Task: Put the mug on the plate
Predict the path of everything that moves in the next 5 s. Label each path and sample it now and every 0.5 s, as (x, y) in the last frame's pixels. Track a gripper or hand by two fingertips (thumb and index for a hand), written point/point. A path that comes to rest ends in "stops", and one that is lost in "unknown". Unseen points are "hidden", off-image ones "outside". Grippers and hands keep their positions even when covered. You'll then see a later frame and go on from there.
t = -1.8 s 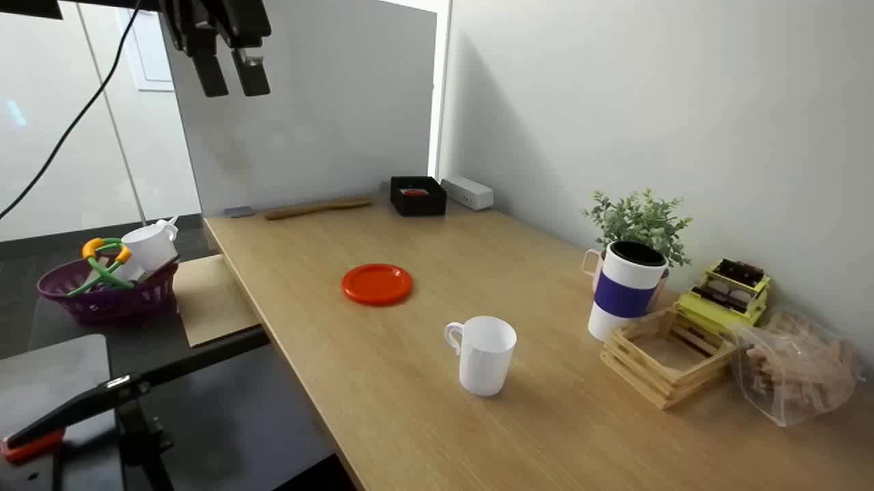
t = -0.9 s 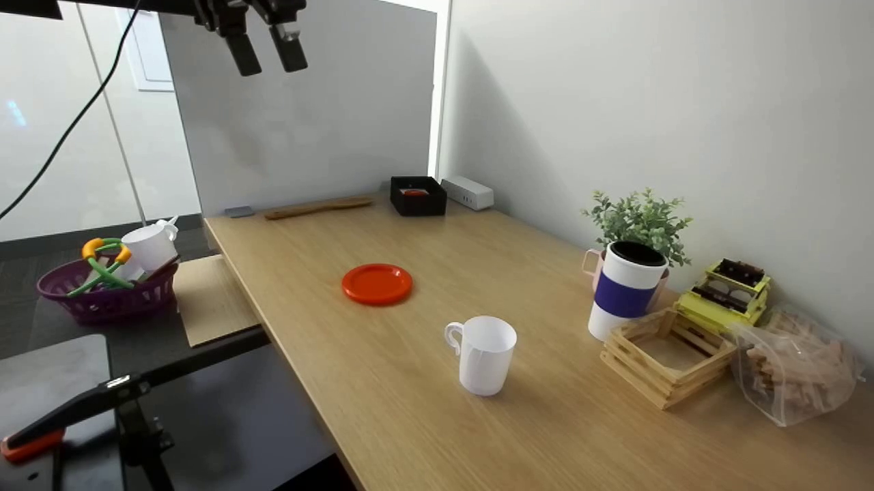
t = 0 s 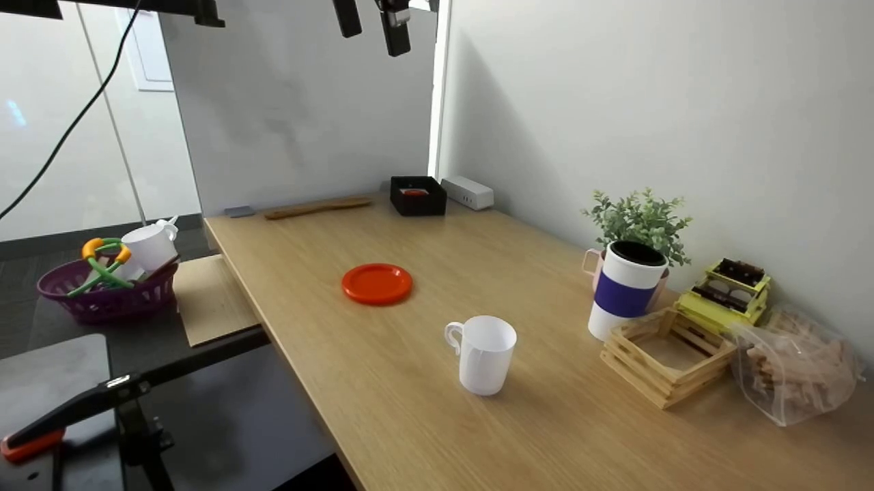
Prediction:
passer-by's hand: outside outside (119, 75)/(123, 89) (51, 89)/(50, 102) outside outside outside outside outside outside outside
gripper: (401, 49)/(355, 34) (397, 62)/(353, 43) (435, 107)/(398, 75) (476, 125)/(439, 92) (470, 127)/(434, 95) (472, 166)/(442, 135) (458, 181)/(435, 150) (471, 198)/(457, 167) (493, 242)/(490, 211) (481, 258)/(488, 230) (479, 261)/(486, 234)

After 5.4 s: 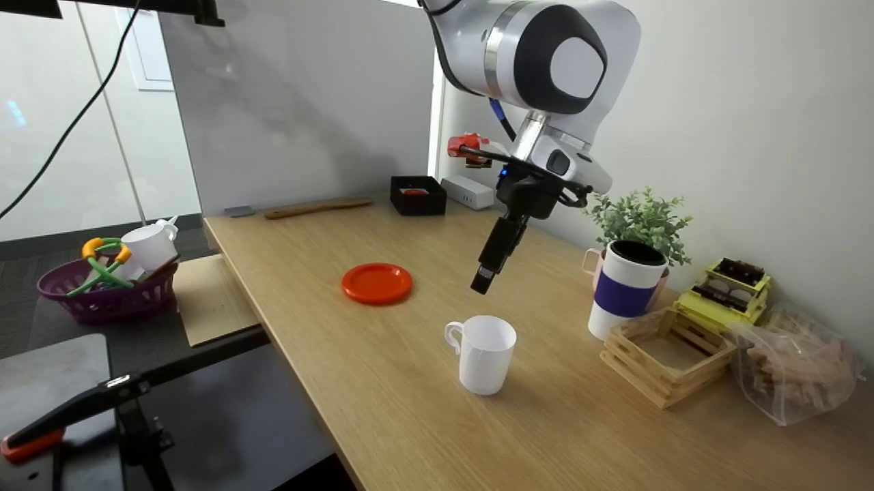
white mug: (485, 355) (485, 355) (485, 355) (485, 355) (485, 355) (485, 355) (485, 355) (491, 348) (495, 340) (492, 323) (486, 301)
gripper: (479, 292)/(491, 273) (482, 309)/(494, 296) (514, 307)/(518, 287) (526, 318)/(527, 293) (514, 317)/(521, 296) (501, 329)/(508, 308) (491, 332)/(498, 310) (494, 337)/(497, 323) (496, 333)/(496, 332) (501, 327)/(501, 327) (494, 302)/(494, 301)

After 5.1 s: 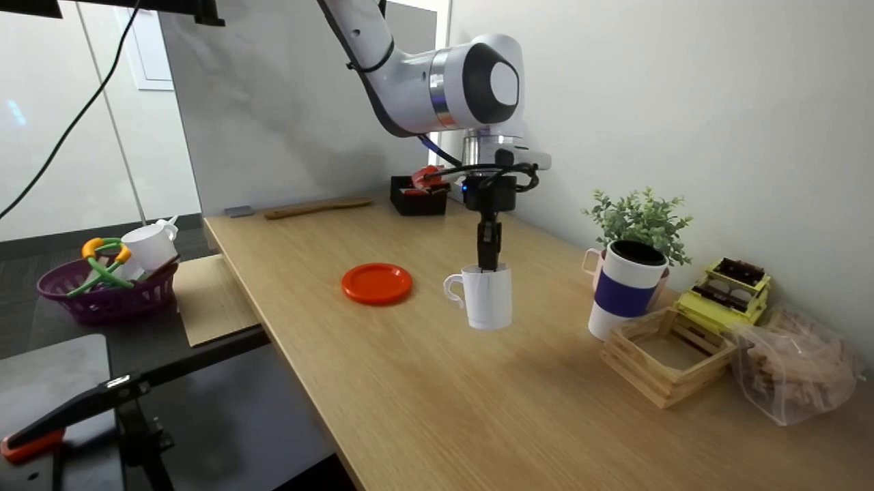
white mug: (485, 295) (475, 283) (470, 275) (471, 272) (461, 265) (421, 265) (401, 268) (393, 262) (383, 254) (373, 260) (374, 259)
gripper: (489, 292)/(489, 292) (470, 270)/(470, 269) (466, 269)/(466, 269) (464, 265)/(463, 265) (454, 258)/(453, 258) (406, 259)/(405, 259) (382, 265)/(381, 265) (376, 261)/(375, 260) (365, 252)/(364, 252) (358, 253)/(356, 253) (375, 252)/(348, 249)

